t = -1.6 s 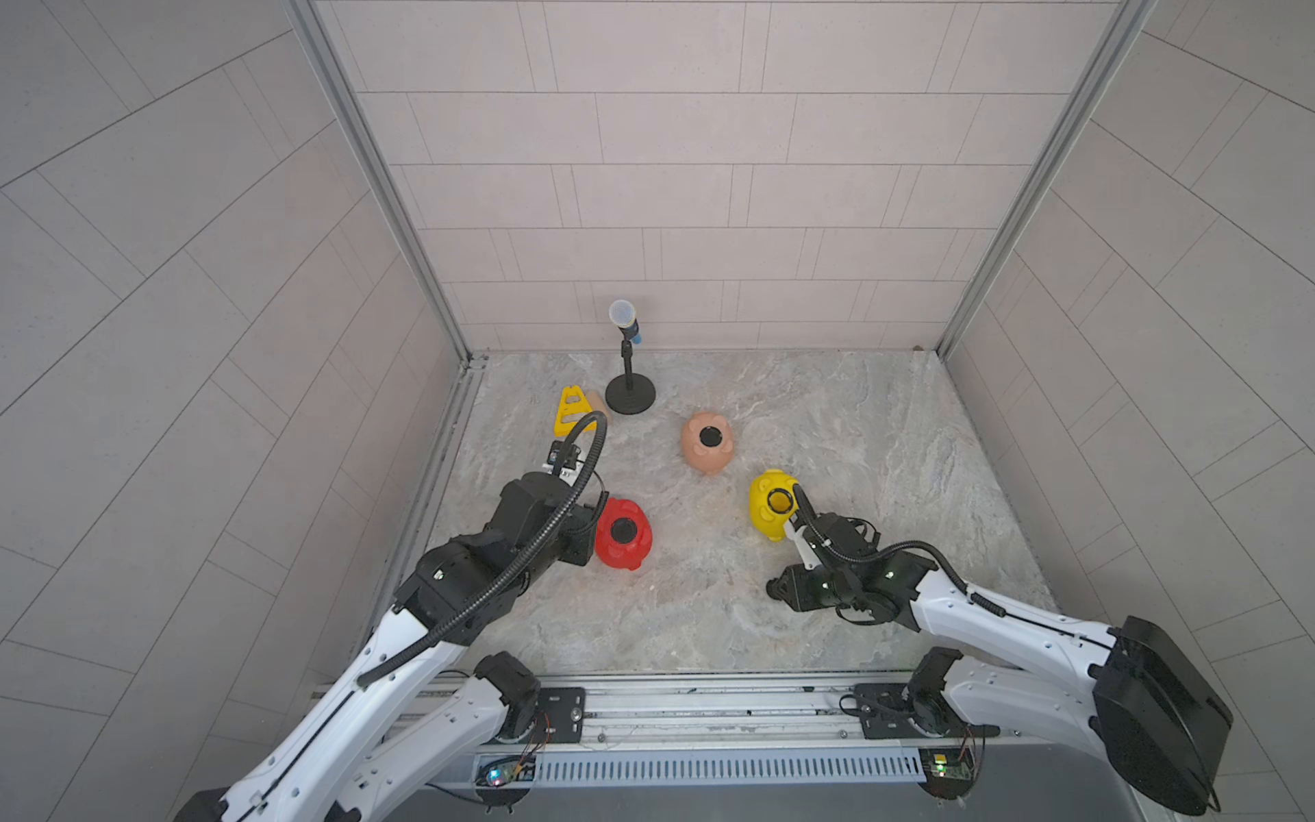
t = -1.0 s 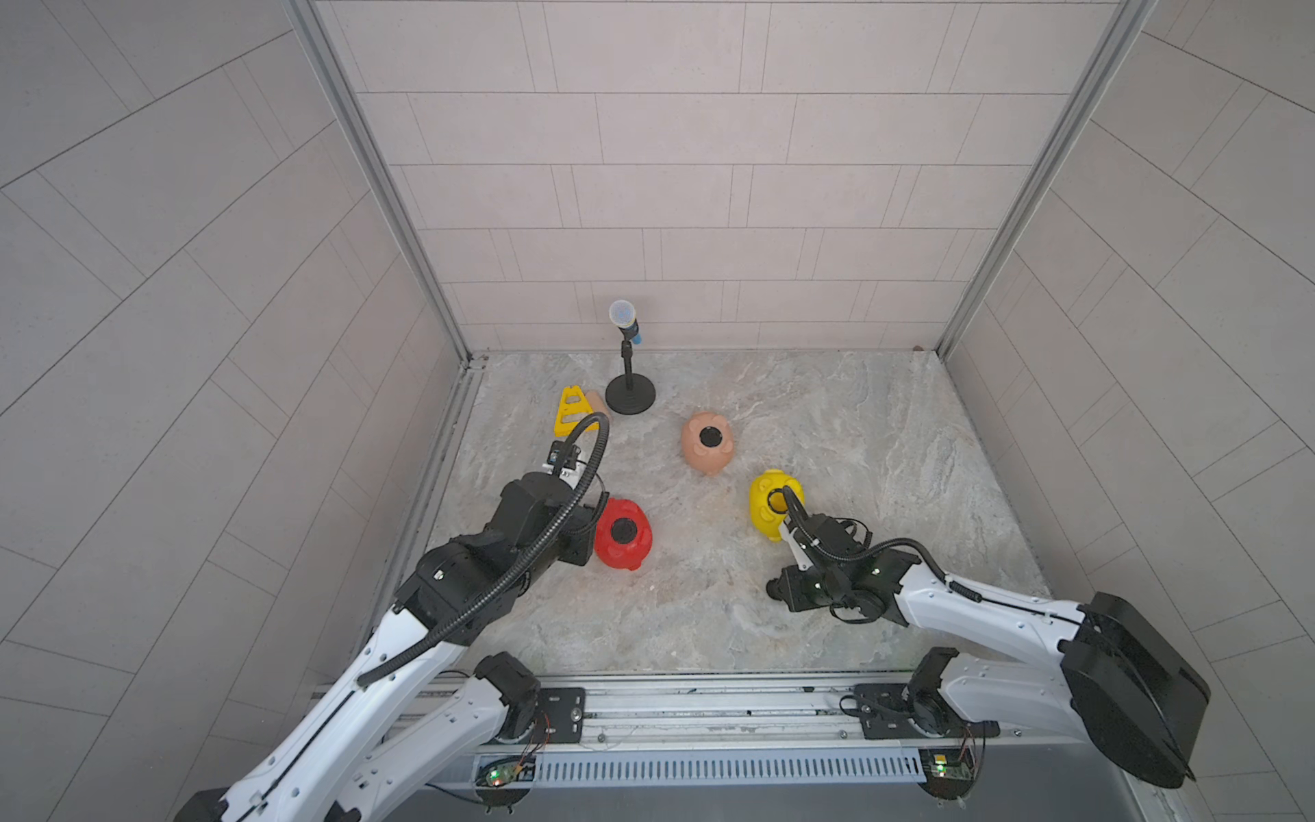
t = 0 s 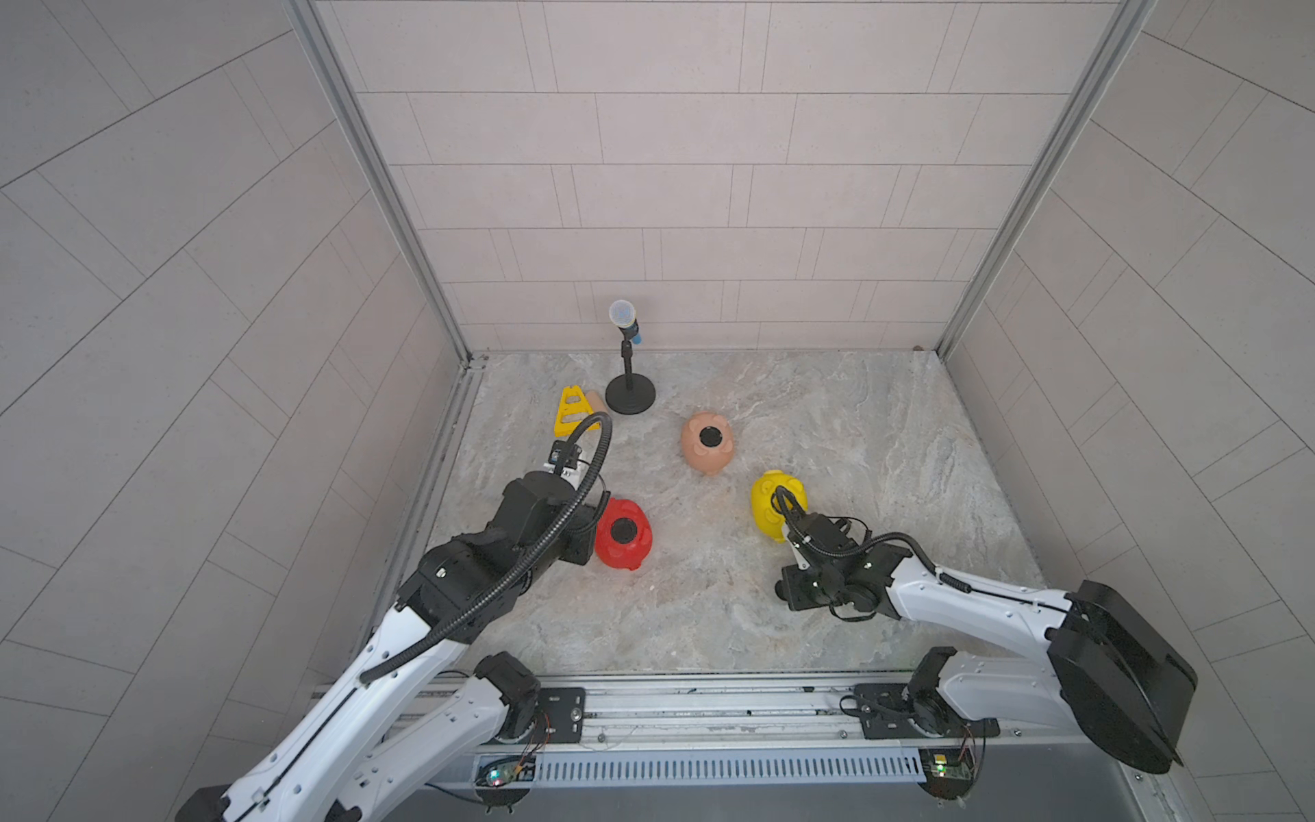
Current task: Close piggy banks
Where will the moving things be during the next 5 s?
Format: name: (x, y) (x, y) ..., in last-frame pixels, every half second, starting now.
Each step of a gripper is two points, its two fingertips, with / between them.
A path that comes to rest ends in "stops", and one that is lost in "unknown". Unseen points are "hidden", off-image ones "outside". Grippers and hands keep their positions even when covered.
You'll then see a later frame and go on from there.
black round plug: (785, 590) (791, 591) (797, 592) hidden hidden hidden hidden hidden hidden hidden (826, 606)
right gripper: (785, 577)/(789, 600) (789, 579)/(794, 601) (793, 580)/(800, 602) (799, 582)/(805, 606) (804, 585)/(810, 609) (807, 586)/(813, 610) (809, 586)/(815, 610) (810, 586)/(816, 610) (810, 585)/(817, 610) (813, 579)/(819, 605) (815, 569)/(822, 596)

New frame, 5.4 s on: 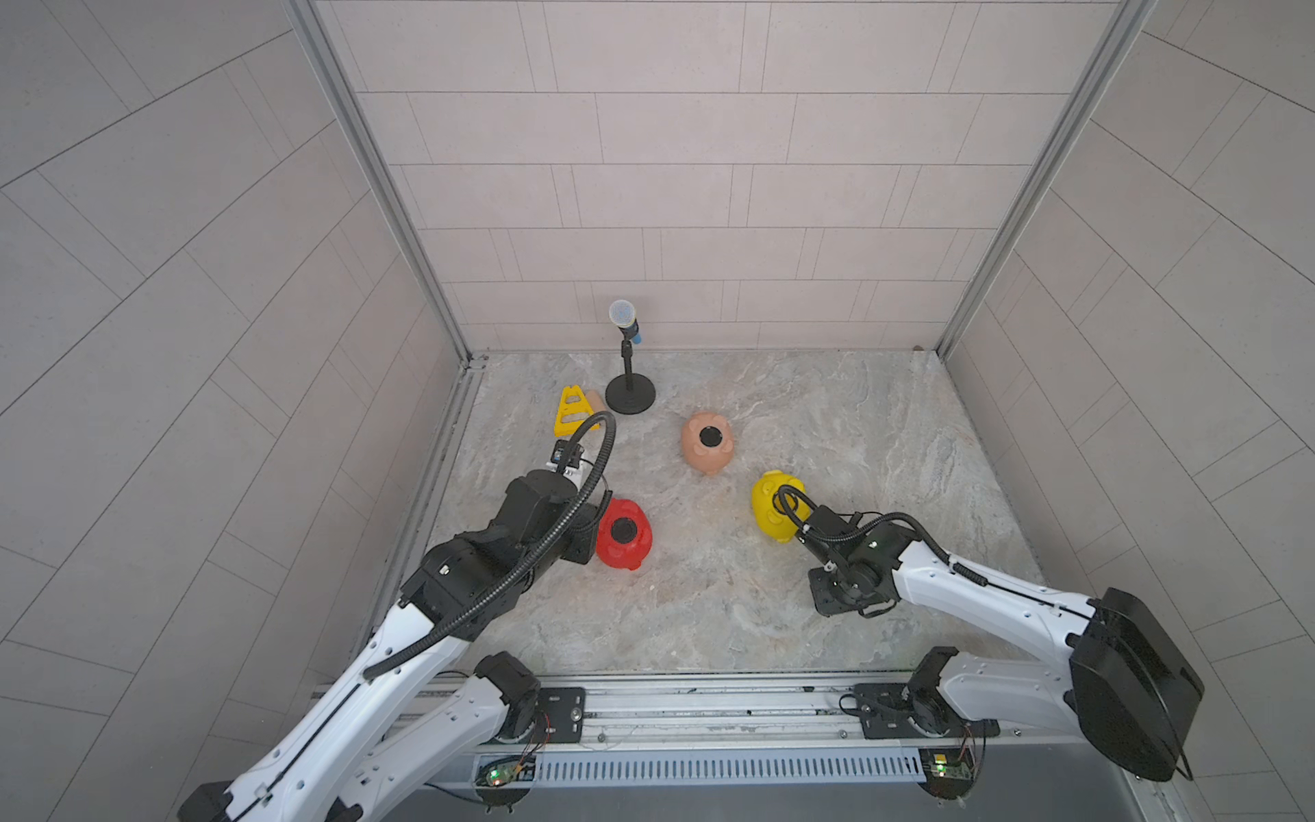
left gripper: (610, 493)/(590, 551) (611, 493)/(590, 551) (612, 493)/(590, 551) (612, 493)/(590, 551) (612, 493)/(590, 551) (630, 492)/(613, 536) (647, 491)/(637, 522) (680, 481)/(674, 499) (707, 485)/(701, 495) (722, 486)/(718, 495) (734, 487)/(730, 493)
right gripper: (814, 582)/(822, 608) (811, 583)/(819, 609) (808, 585)/(816, 610) (810, 585)/(818, 610) (814, 584)/(820, 610) (813, 547)/(823, 572) (812, 510)/(826, 534) (795, 514)/(816, 534) (783, 506)/(803, 524) (777, 500)/(797, 518) (777, 497)/(795, 513)

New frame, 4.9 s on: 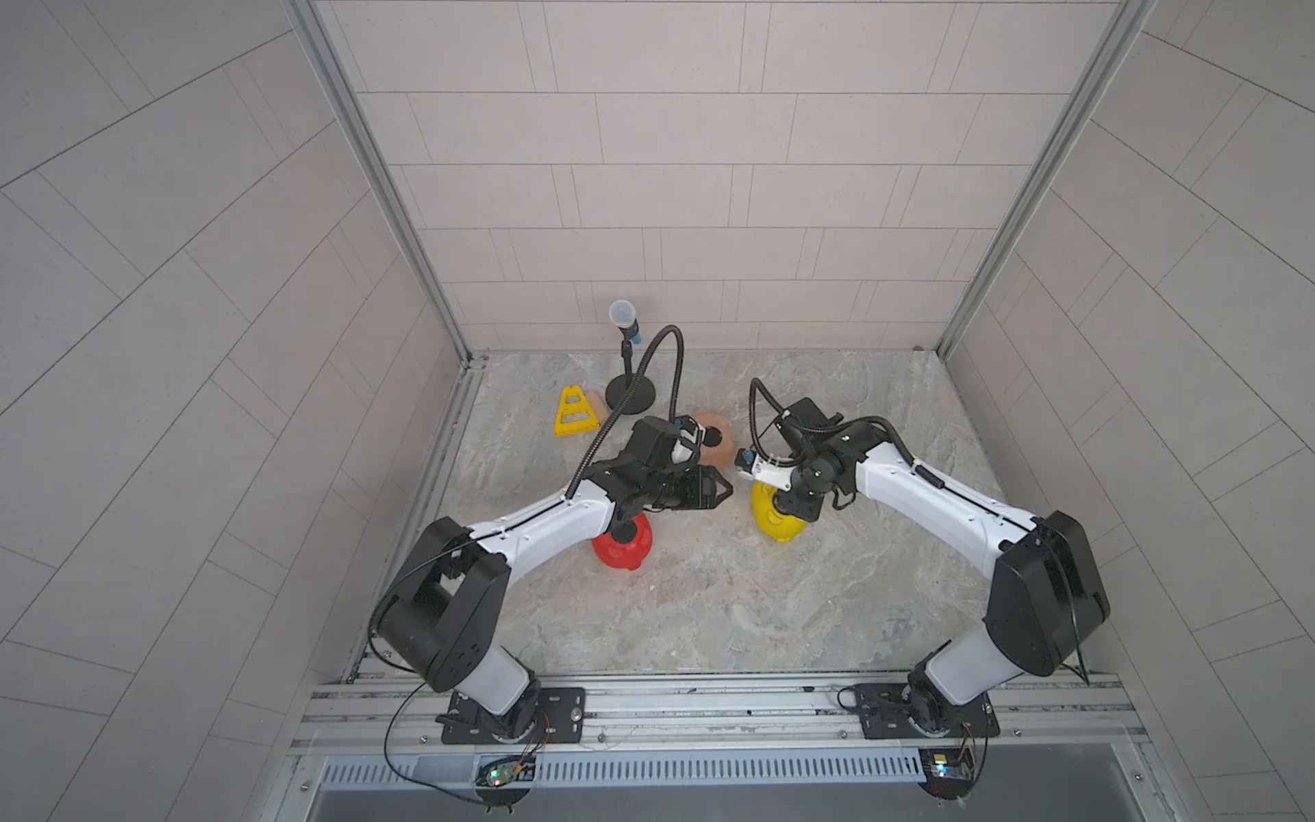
left gripper: (734, 487)/(729, 493) (740, 489)/(736, 495) (744, 489)/(740, 495) (744, 489)/(741, 495) (746, 489)/(743, 495) (748, 489)/(744, 495) (748, 489)/(746, 495) (748, 489)/(746, 495) (749, 488)/(747, 495) (750, 487)/(748, 495) (760, 471)/(766, 483)

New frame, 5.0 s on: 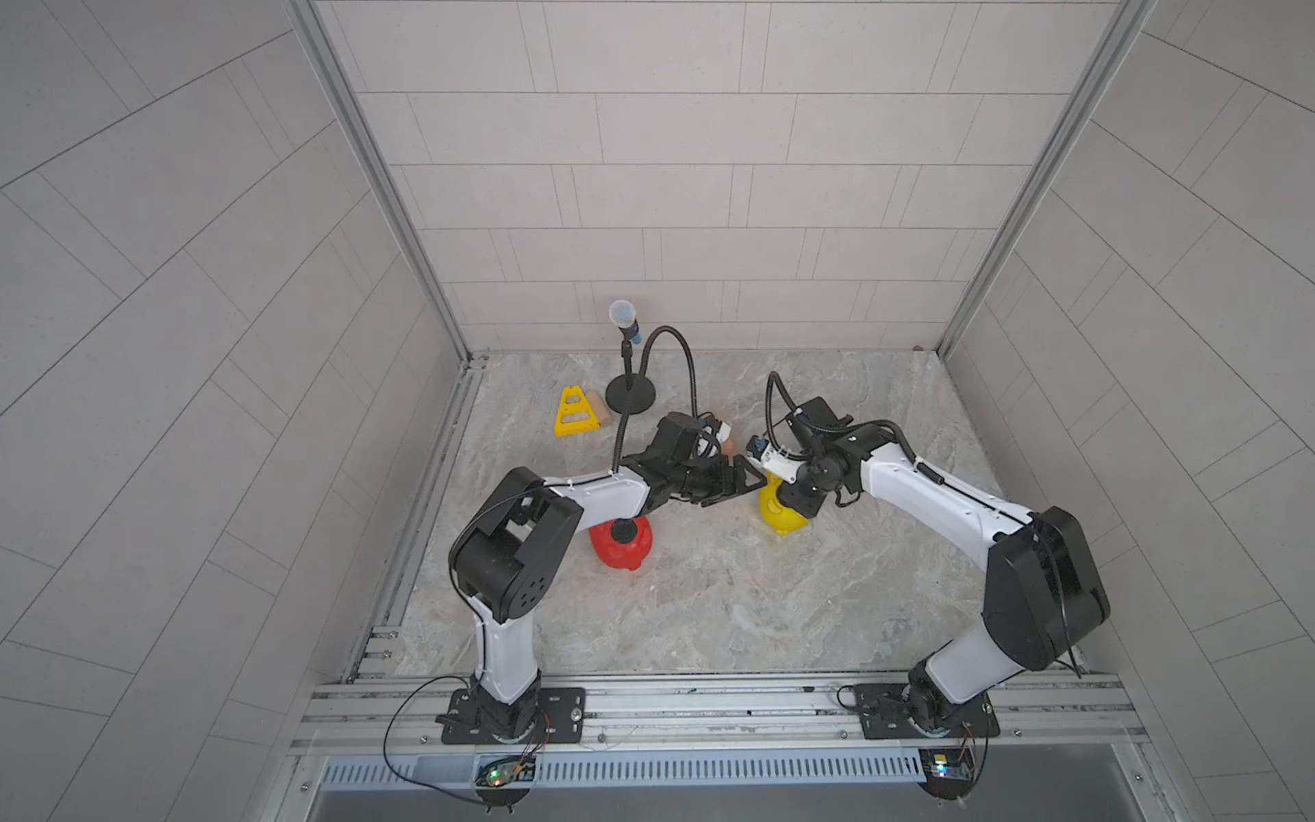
left gripper: (760, 471)/(766, 483) (764, 464)/(773, 479) (766, 464)/(773, 480) (766, 464)/(773, 481) (766, 463)/(774, 481) (766, 462)/(775, 481) (769, 464)/(776, 481) (771, 466)/(778, 481) (759, 460)/(767, 475) (705, 447)/(708, 465) (503, 494)/(579, 495)
right gripper: (779, 491)/(797, 508) (779, 489)/(797, 506) (777, 489)/(796, 506) (777, 489)/(795, 506) (777, 488)/(795, 506) (777, 487)/(795, 506) (780, 480)/(793, 500) (785, 471)/(790, 493) (797, 459)/(799, 485) (833, 462)/(841, 491) (853, 479)/(935, 487)

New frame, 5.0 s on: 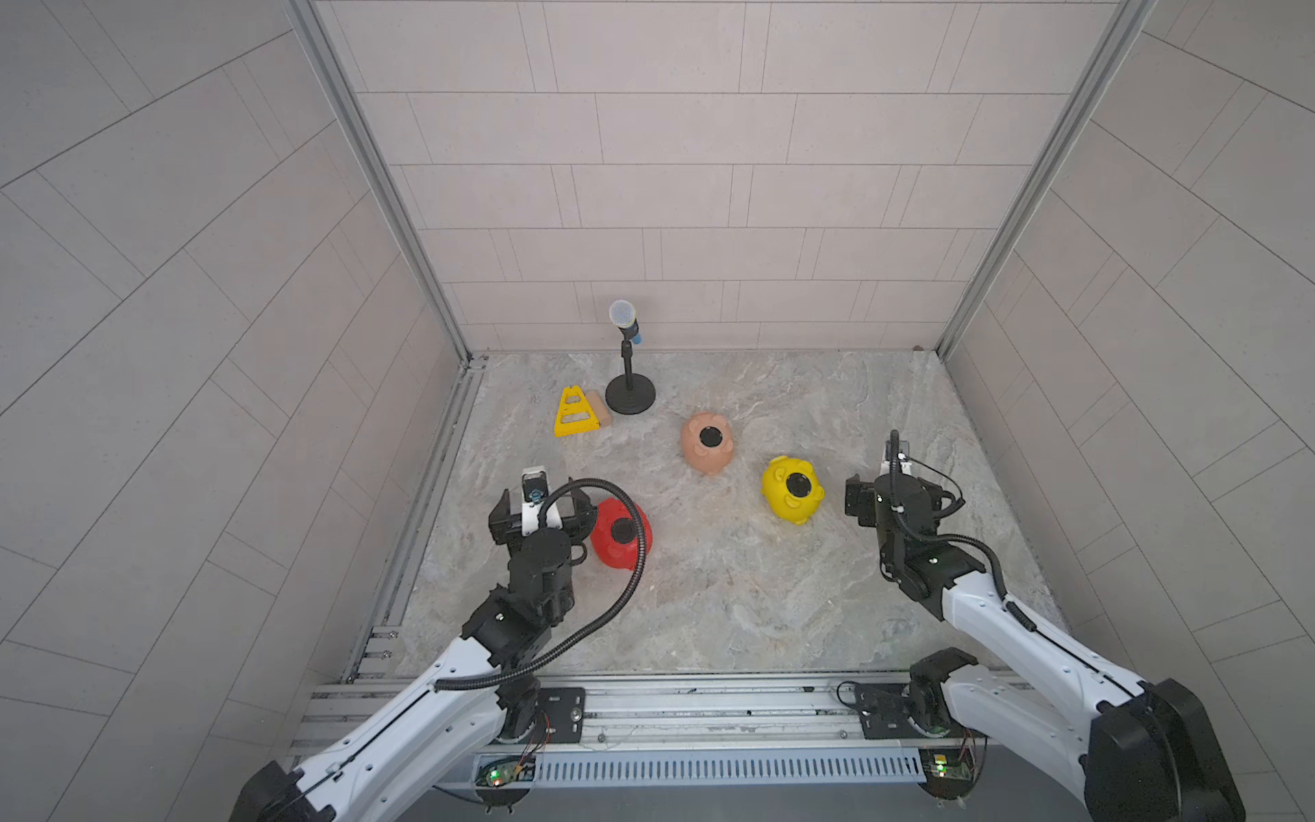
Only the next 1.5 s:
left gripper: (505, 493)/(581, 495) (473, 503)/(549, 489) (483, 488)/(555, 475) (493, 473)/(562, 462)

